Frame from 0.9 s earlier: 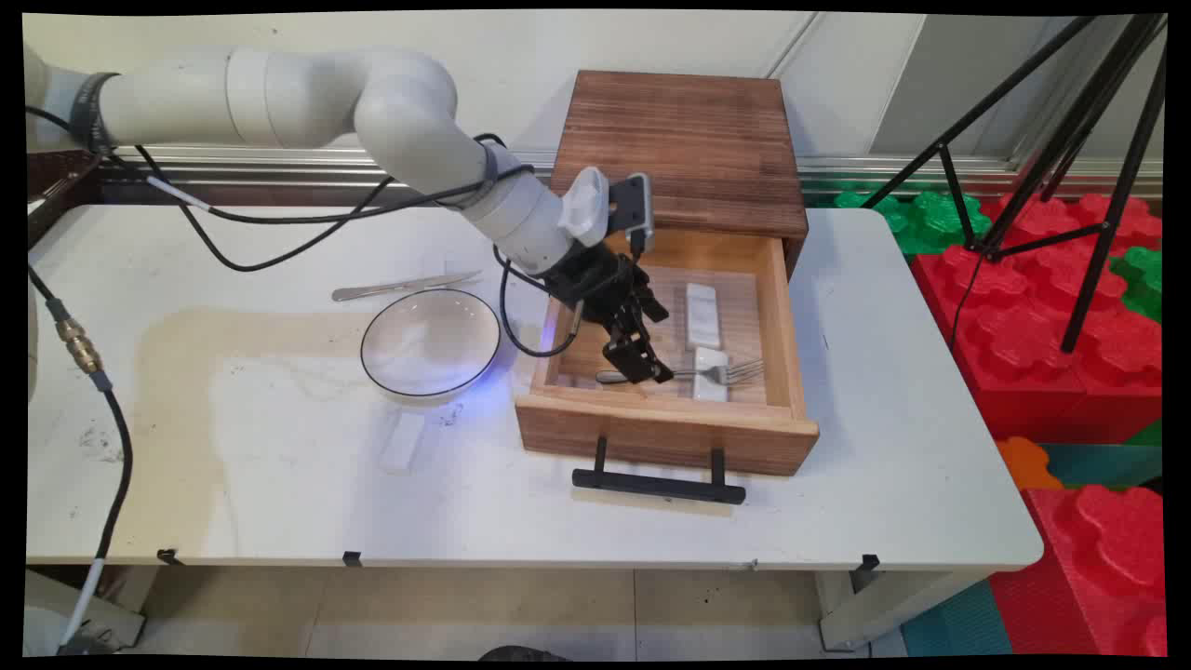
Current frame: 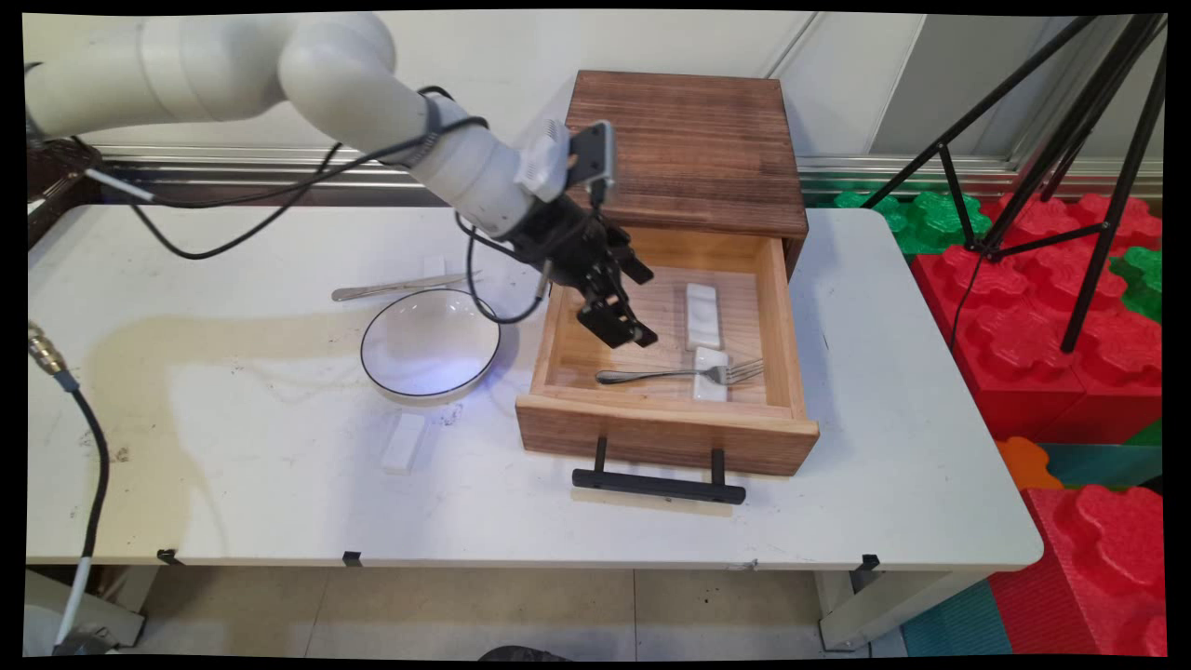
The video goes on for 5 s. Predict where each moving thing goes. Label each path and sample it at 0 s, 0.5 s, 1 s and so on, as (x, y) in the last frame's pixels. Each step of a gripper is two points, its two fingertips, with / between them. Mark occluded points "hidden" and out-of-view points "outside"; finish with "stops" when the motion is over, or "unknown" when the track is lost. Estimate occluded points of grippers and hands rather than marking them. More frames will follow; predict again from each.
black robot gripper: (653, 341)/(649, 277) (600, 325)/(602, 260) (537, 309)/(540, 246) (472, 299)/(476, 240) (420, 297)/(422, 241) (386, 305)/(389, 251) (382, 309)/(387, 257) (386, 308)/(393, 259) (389, 301)/(395, 269) (388, 292)/(393, 281) (382, 288)/(386, 281)

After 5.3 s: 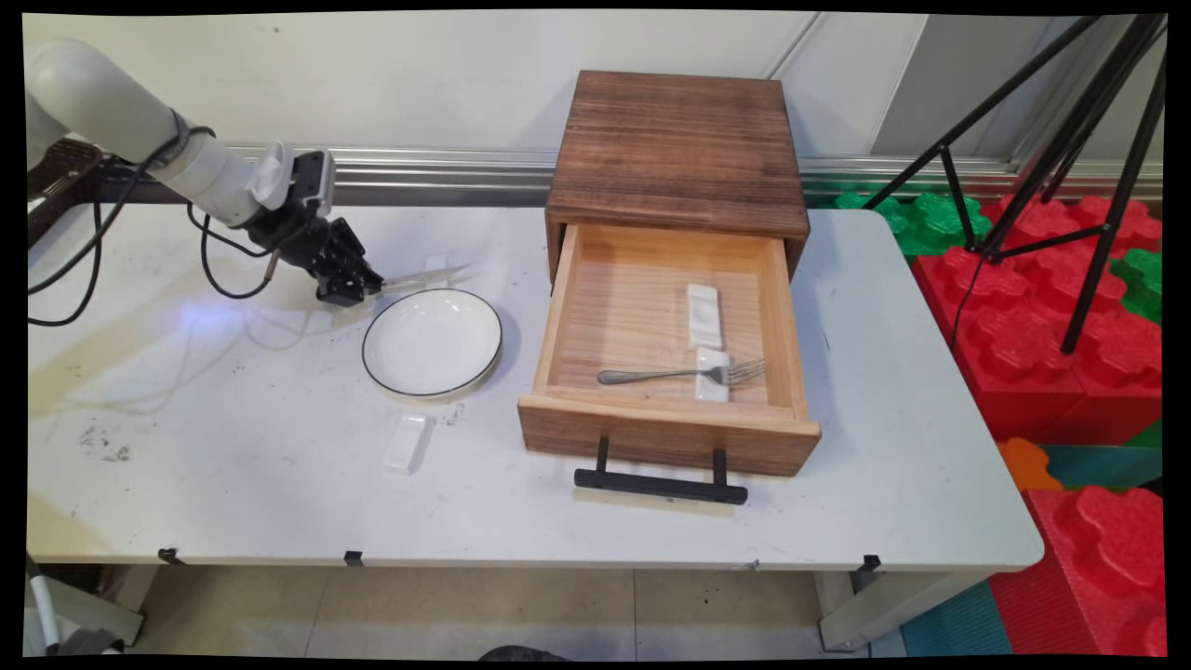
silver table knife: (400, 279) (396, 256) (412, 221) (438, 182) (486, 153) (555, 147) (628, 166) (674, 210) (690, 246) (689, 274) (680, 293)
black robot gripper: (380, 287)/(383, 279) (381, 265)/(385, 257) (392, 236)/(396, 226) (415, 203)/(419, 192) (461, 175)/(465, 163) (526, 170)/(531, 157) (597, 187)/(602, 175) (646, 226)/(651, 215) (663, 261)/(667, 249) (664, 286)/(669, 274) (658, 303)/(663, 292)

